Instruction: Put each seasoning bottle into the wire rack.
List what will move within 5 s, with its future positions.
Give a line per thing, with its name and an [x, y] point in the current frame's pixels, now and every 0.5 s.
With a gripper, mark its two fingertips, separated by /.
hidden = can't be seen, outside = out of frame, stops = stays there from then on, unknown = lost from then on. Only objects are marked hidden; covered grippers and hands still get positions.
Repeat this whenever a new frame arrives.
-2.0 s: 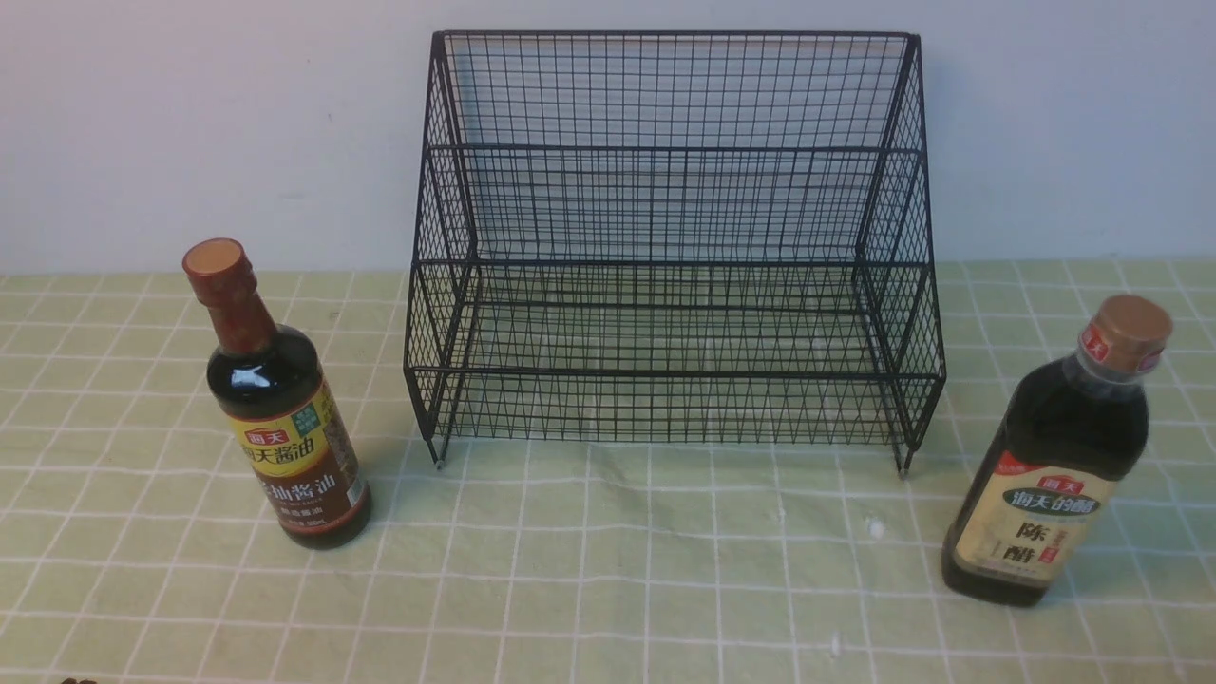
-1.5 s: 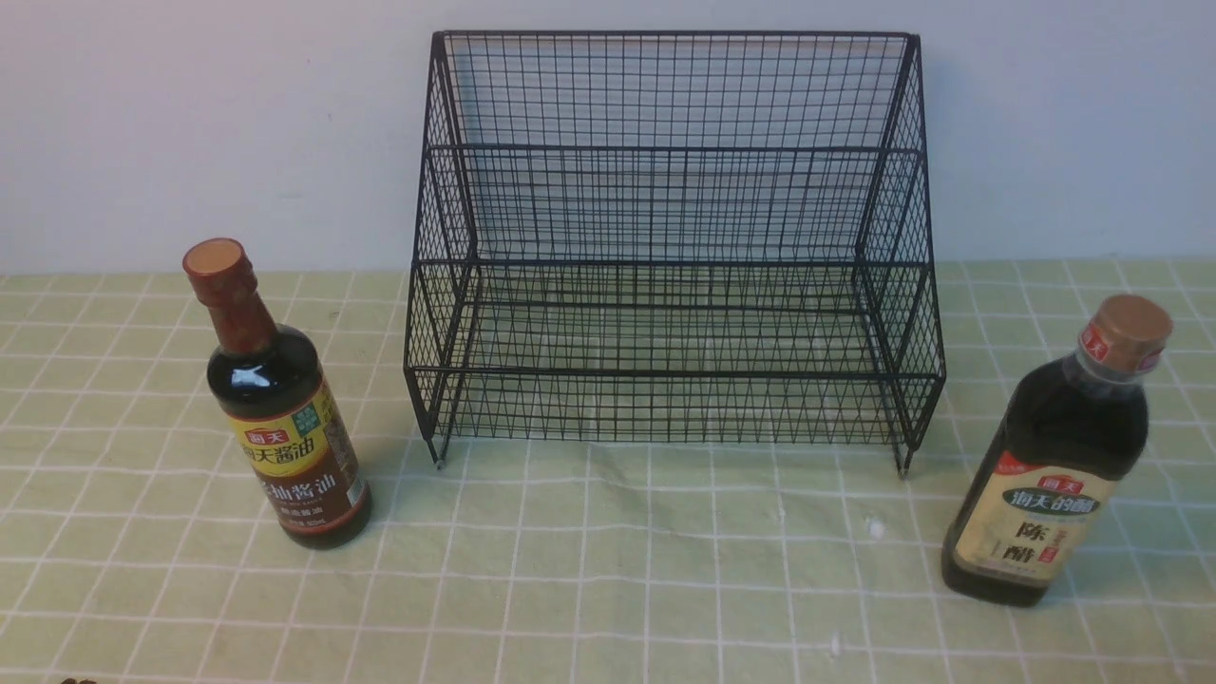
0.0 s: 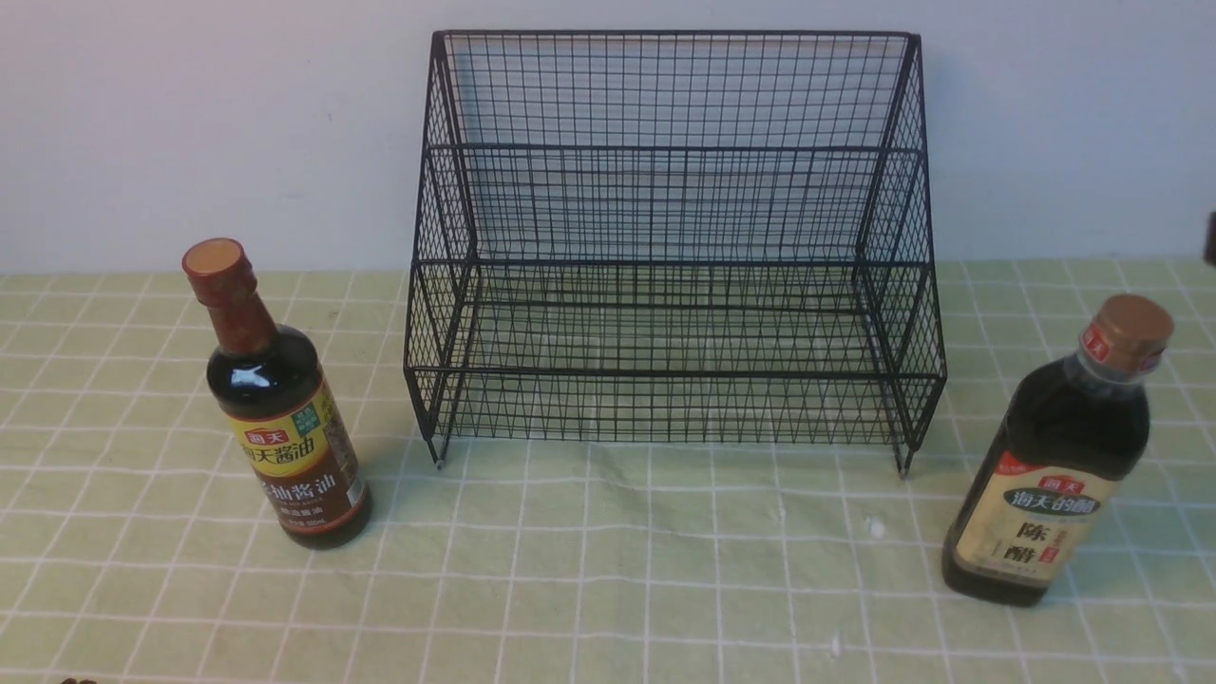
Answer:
vinegar bottle with beige label: [1053, 458] [1053, 458] [1067, 414] [1082, 370] [1076, 176] [979, 76] [871, 84] [816, 148] [810, 202] [815, 220] [813, 220]
robot's right gripper: [1203, 233]/outside [1057, 316]/[1155, 288] [1047, 360]/[1096, 345] [1066, 283]/[1109, 261] outside outside outside outside [787, 110]/[816, 95] [810, 76]/[856, 63] outside

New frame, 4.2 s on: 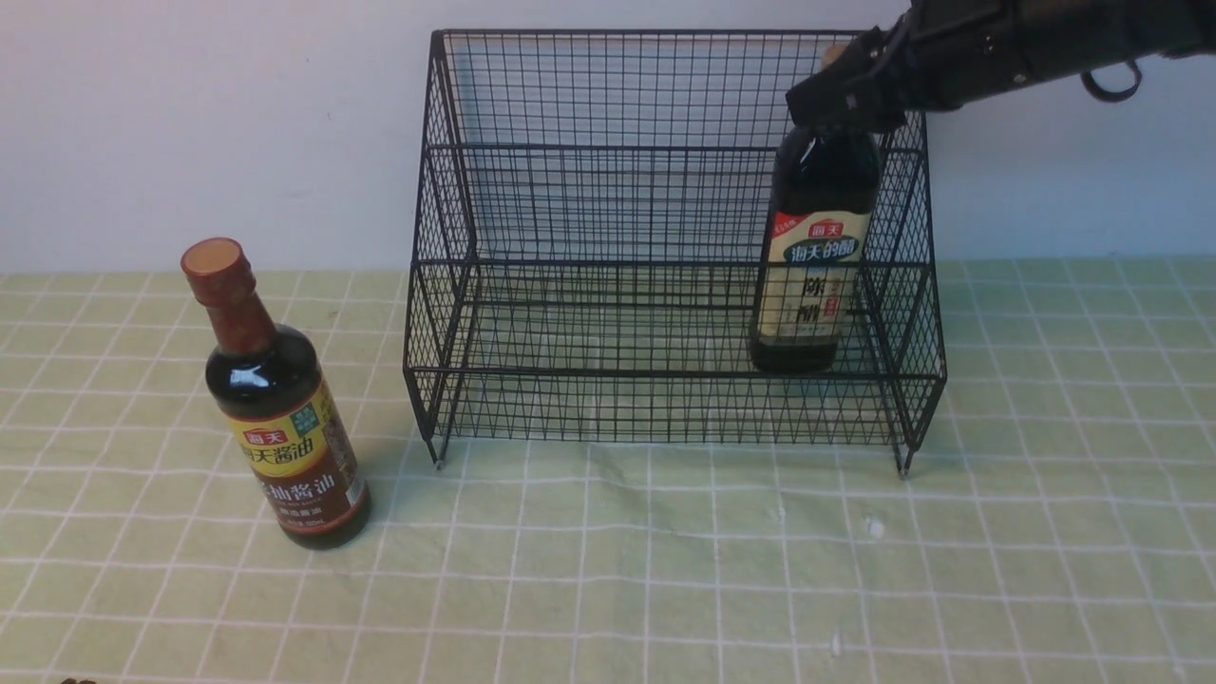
robot's left gripper: outside outside outside outside outside outside outside outside [61, 662]/[61, 662] outside outside/[96, 233]
robot's right gripper: [786, 110]/[816, 95] [879, 6]/outside outside outside outside outside stops

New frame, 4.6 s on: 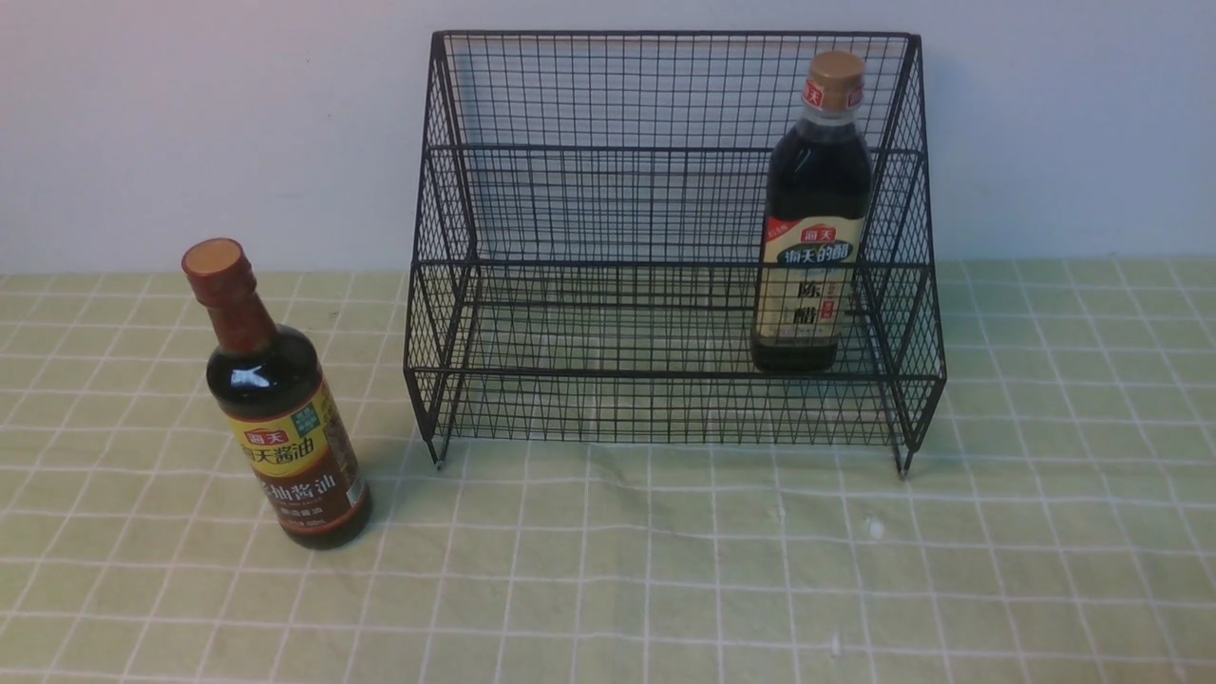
soy sauce bottle with yellow label: [279, 403] [279, 403] [279, 403] [279, 403] [235, 380] [250, 157] [391, 91] [434, 137] [476, 183] [504, 211] [509, 213]
robot's left gripper: outside [8, 206]/[127, 202] [179, 205]/[281, 215] [223, 250]/[314, 263] [215, 250]/[260, 253] outside outside [513, 8]/[551, 13] [500, 83]/[537, 90] [484, 74]/[535, 80] outside

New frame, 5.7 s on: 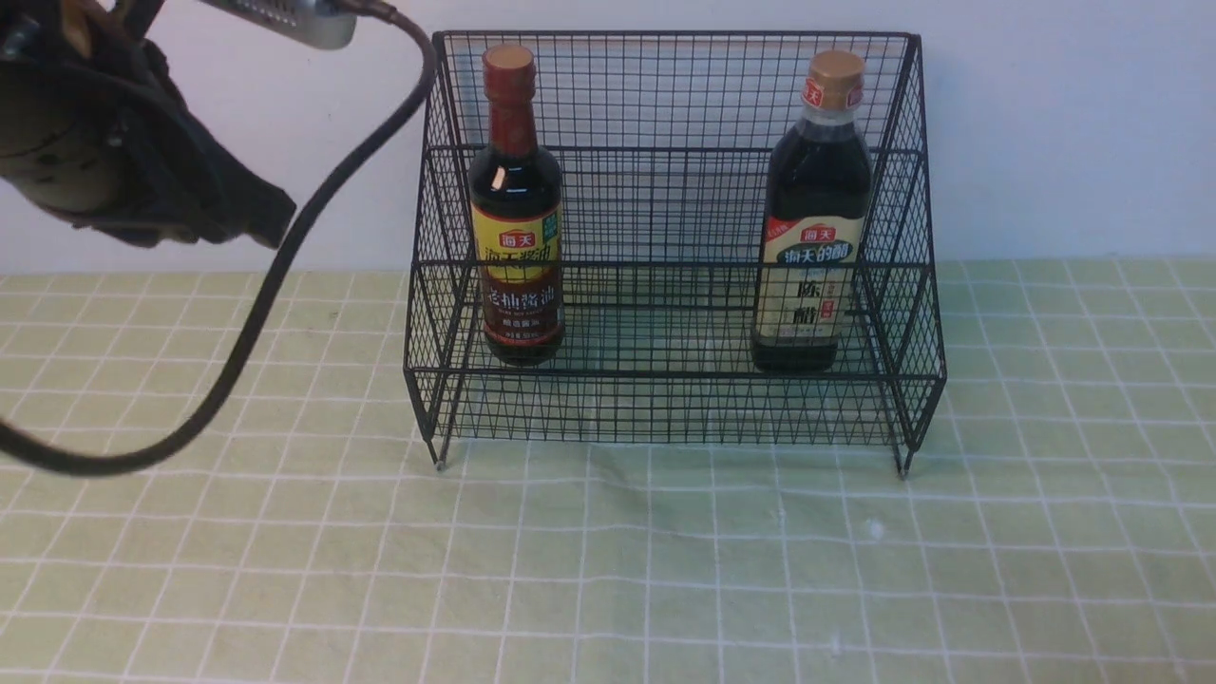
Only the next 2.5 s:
robot's left gripper: [197, 216]/[197, 216] outside outside outside outside outside

